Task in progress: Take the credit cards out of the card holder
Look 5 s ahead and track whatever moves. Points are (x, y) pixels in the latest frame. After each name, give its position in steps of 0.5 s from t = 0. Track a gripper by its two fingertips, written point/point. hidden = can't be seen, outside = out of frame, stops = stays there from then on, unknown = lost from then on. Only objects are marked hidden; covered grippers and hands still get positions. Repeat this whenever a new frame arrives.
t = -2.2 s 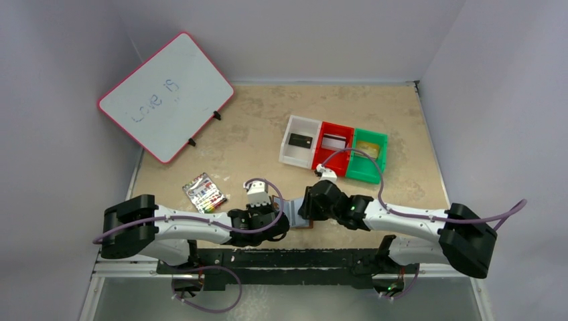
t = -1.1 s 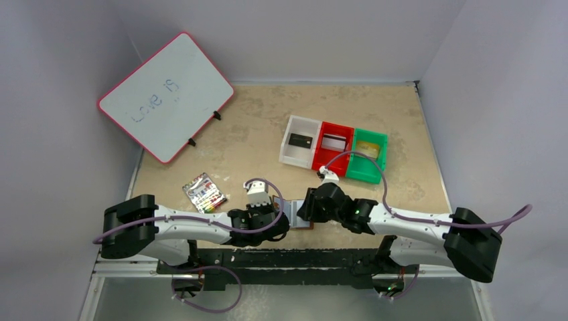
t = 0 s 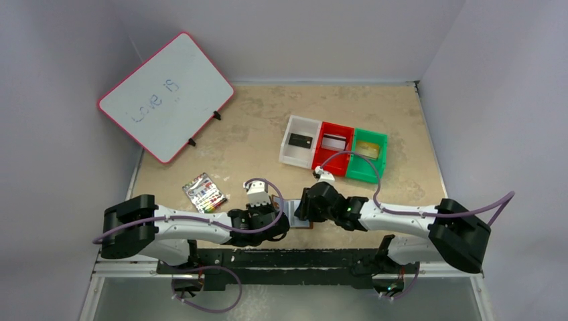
robot's right gripper: (293, 213)/(302, 213) (295, 213)/(304, 214) (299, 214)/(303, 215) (300, 212)/(300, 212) (289, 208)/(292, 208) (288, 211)/(289, 211) (283, 210)/(283, 210) (285, 208)/(285, 208) (294, 210)/(294, 210) (298, 212)/(299, 212) (282, 213)/(288, 212)

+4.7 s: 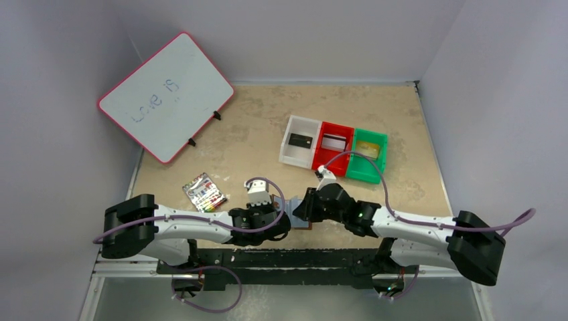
robot's left gripper: (275, 212)/(277, 212) (269, 214)/(273, 213) (261, 215)/(268, 213) (263, 211)/(276, 208) (268, 214)/(271, 213) (269, 216)/(269, 216) (265, 213)/(274, 211) (268, 214)/(275, 213) (269, 216)/(273, 216) (271, 215)/(273, 215) (266, 214)/(277, 212)
robot's right gripper: (292, 212)/(295, 212) (278, 215)/(282, 214) (278, 210)/(283, 210) (284, 215)/(288, 214) (283, 213)/(287, 213) (285, 212)/(289, 213) (287, 212)/(290, 213) stops

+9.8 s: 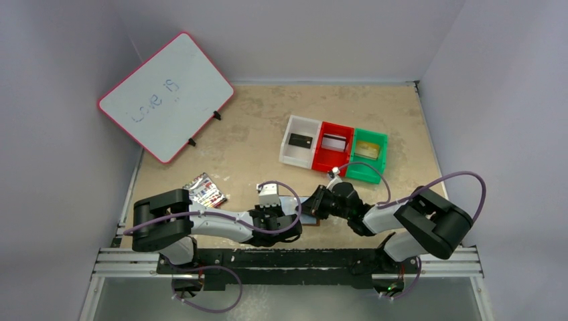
silver credit card: hidden hidden hidden hidden hidden (307, 202) (318, 191) (336, 165) (338, 150) hidden hidden
robot's left gripper: (278, 212)/(278, 212) (278, 212)/(278, 212) (278, 212)/(278, 212) (278, 212)/(278, 212) (278, 212)/(278, 212) (274, 213)/(274, 213) (272, 211)/(279, 209) (269, 208)/(278, 206) (263, 208)/(274, 206) (258, 209)/(274, 205) (251, 209)/(270, 205)
robot's right gripper: (296, 207)/(297, 208) (296, 208)/(296, 208) (301, 207)/(301, 207) (298, 206)/(300, 208) (299, 207)/(299, 207) (309, 200)/(309, 200) (321, 190)/(321, 190) (340, 161)/(340, 161) (343, 146)/(343, 146) (339, 136)/(339, 136) (335, 137)/(335, 137)

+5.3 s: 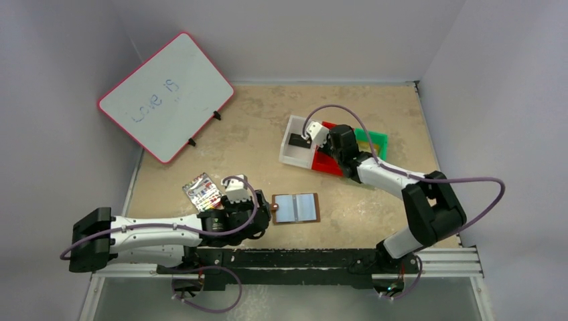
robot's left gripper: (248, 207)/(267, 203) (245, 205)/(264, 201) (243, 203)/(262, 199) (242, 203)/(261, 200) (242, 203)/(261, 199) (242, 203)/(261, 200) (242, 203)/(261, 200) (240, 202)/(259, 197) stops
robot's right gripper: (336, 140)/(336, 140) (336, 134)/(336, 134) (336, 136)/(336, 136) (335, 133)/(335, 133) (334, 136)/(335, 134) (330, 134)/(332, 130) (333, 124)/(333, 124) (325, 154)/(325, 154) (330, 149)/(330, 149) (332, 146)/(332, 146) (329, 138)/(335, 139)

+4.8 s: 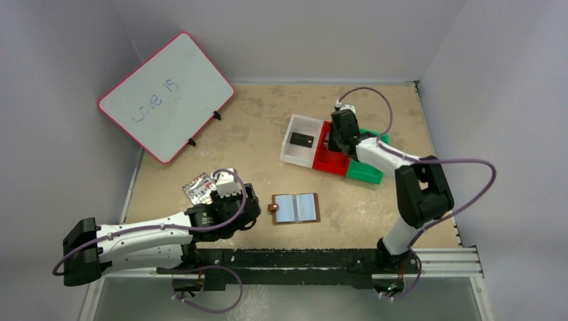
silver credit card: (335, 143) (335, 142) (335, 142) (335, 142) hidden hidden hidden hidden (311, 145) stops
white, red and green bin tray: (335, 149) (335, 149) (335, 149) (335, 149) (335, 149) (328, 150) (316, 151) (309, 152) stops
robot's left gripper: (237, 203)/(256, 198) (242, 204)/(263, 200) (247, 208)/(267, 202) (245, 204)/(266, 198) (239, 204)/(260, 197) (238, 204)/(260, 197) (238, 204)/(260, 198) (238, 204)/(260, 197) (250, 208)/(270, 203) (258, 212)/(276, 209) (262, 213)/(277, 210)
robot's right gripper: (331, 142)/(333, 142) (326, 158)/(334, 159) (322, 186)/(329, 187) (312, 140)/(332, 144) (304, 136)/(325, 140) (299, 139)/(318, 141) (282, 145)/(301, 144) (283, 144)/(304, 142) (306, 192)/(320, 192) (305, 201)/(314, 202) (306, 204)/(313, 205)

